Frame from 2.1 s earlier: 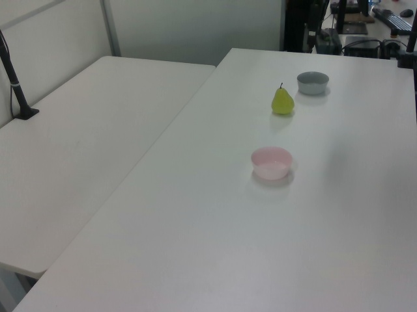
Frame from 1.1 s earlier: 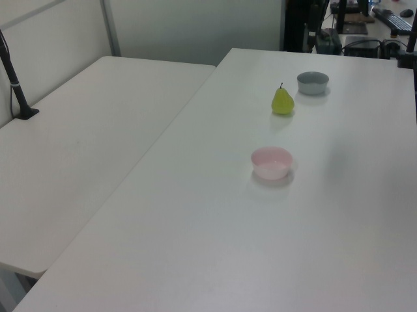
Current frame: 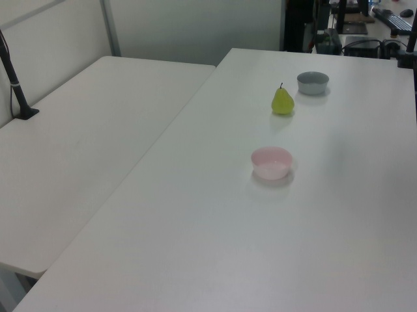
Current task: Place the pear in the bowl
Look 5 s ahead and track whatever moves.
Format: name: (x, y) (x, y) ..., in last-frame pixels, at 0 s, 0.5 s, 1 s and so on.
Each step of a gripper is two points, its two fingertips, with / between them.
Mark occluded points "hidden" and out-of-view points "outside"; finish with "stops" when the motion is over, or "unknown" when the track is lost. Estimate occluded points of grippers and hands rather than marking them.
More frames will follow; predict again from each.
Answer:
green pear: (283, 102) (283, 102) (283, 102) (283, 102) (283, 102) (283, 102) (283, 102) (282, 102) (283, 100) (292, 74) (303, 56)
gripper: (316, 32)/(318, 43) (319, 30)/(323, 40) (311, 34)/(314, 44) (305, 38)/(300, 49) (293, 56)/(287, 69) (289, 76)/(283, 89) (288, 90)/(283, 104) (285, 98)/(282, 108) (286, 96)/(283, 106) (296, 72)/(292, 80) (308, 50)/(306, 57)

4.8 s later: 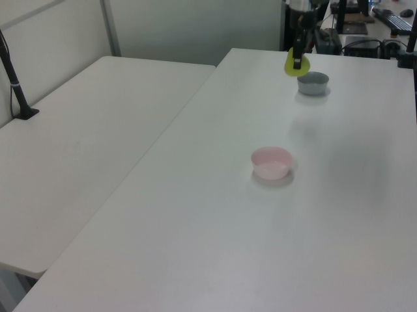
green pear: (297, 62) (309, 48) (308, 58) (294, 90) (279, 124) (270, 145) (269, 157) stops
gripper: (301, 60)/(298, 68) (316, 39)/(314, 47) (310, 51)/(310, 58) (297, 86)/(295, 95) (281, 120)/(280, 131) (272, 142)/(271, 153) (271, 153)/(270, 165) (271, 147)/(269, 164) (275, 131)/(270, 147) (299, 88)/(290, 102) (324, 48)/(312, 60)

